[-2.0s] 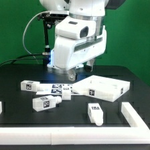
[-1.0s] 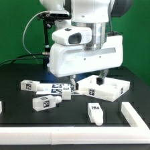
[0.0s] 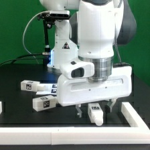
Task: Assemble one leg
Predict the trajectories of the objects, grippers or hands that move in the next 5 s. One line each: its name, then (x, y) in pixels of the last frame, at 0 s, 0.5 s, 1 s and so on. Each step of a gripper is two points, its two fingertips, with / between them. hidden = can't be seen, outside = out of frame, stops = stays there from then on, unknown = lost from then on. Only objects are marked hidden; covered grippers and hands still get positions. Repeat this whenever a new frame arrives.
white table leg with tags: (95, 114) (96, 113) (60, 84) (52, 81) (28, 85) (22, 90) (21, 94) (20, 95) stops
gripper: (83, 117)/(105, 113) (90, 116)/(99, 114) (52, 81)/(61, 80) (52, 82)/(61, 81) (19, 87)/(28, 85) (15, 93)/(24, 91) (12, 98)/(25, 95) (34, 78)/(51, 75) (42, 77)/(59, 75) (73, 81)/(86, 78) (86, 84)/(99, 80)

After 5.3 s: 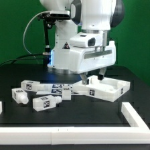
white square tabletop: (102, 88) (101, 87) (101, 87) (100, 86) (96, 74) (94, 86) (92, 91) (93, 104) (96, 111) (98, 116) (98, 116)
white table leg with tags: (67, 92) (65, 93) (61, 94) (58, 95) (57, 95) (57, 95) (57, 95) (57, 95) hidden hidden hidden
gripper: (87, 84)/(99, 80) (89, 97)/(97, 91) (91, 96)/(96, 92) (90, 91)/(91, 91) (79, 76)/(80, 76) (68, 83)/(69, 83) (62, 88)/(64, 88) (62, 103)/(64, 103) (63, 109)/(65, 109) (67, 119)/(69, 119) (63, 107)/(78, 107)

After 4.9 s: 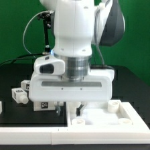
white table leg with tags: hidden (57, 95) (57, 95) (57, 95) (57, 95) (57, 95) (57, 95) (57, 95) (57, 95) (58, 93) (70, 80)
gripper: (64, 116)/(74, 116) (50, 83)/(74, 83) (42, 81)/(64, 82) (42, 82)/(63, 83) (43, 86)/(65, 86) (46, 88)/(67, 89) (47, 91)/(68, 92) (46, 91)/(66, 92) (46, 93)/(66, 95) (51, 94)/(61, 95) (67, 77)/(76, 77)

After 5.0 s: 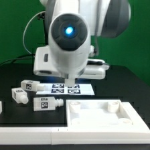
white table leg with tags: (70, 80) (74, 81) (83, 75) (95, 71) (111, 72) (124, 85) (124, 93) (126, 101) (126, 104) (127, 108) (127, 108)
gripper: (67, 77)/(76, 77) (71, 78)/(80, 78) (74, 69)/(85, 68) (99, 64)/(111, 64) (104, 67)/(116, 66) (116, 79)/(128, 79) (119, 91)/(130, 90) (120, 96)/(131, 96) (120, 101)/(131, 100) (120, 104)/(132, 103) (115, 103)/(135, 102)

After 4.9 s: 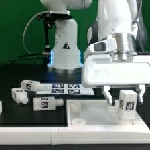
white square tabletop: (98, 116) (98, 116) (98, 116) (99, 116) (99, 116) (99, 116) (99, 116) (97, 116) (95, 115) (99, 116) (99, 116)
white table leg with tags: (127, 108) (127, 108) (127, 108) (128, 109) (125, 109) (124, 109) (124, 109) (123, 109) (122, 108) (125, 109) (124, 109)
gripper: (116, 104)/(135, 104) (114, 102)/(140, 101) (122, 104)/(141, 103) (122, 105)/(135, 105) (120, 105)/(130, 106) (115, 103)/(136, 105) (111, 104)/(139, 104) (109, 105)/(133, 104) (115, 105)/(127, 104) (118, 105)/(129, 106) (119, 104)/(126, 107)

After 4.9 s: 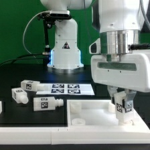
white table leg with tags: (124, 109) (124, 109) (124, 109) (124, 109) (127, 109) (126, 110) stops
gripper: (118, 105)/(126, 107) (118, 104)/(127, 106) (112, 101)/(140, 102) (113, 101)/(142, 100) (121, 101)/(133, 101) (119, 101)/(126, 103) (119, 100)/(124, 104) (115, 100)/(139, 104) (114, 102)/(143, 102) (122, 102)/(134, 102) (120, 101)/(128, 104)

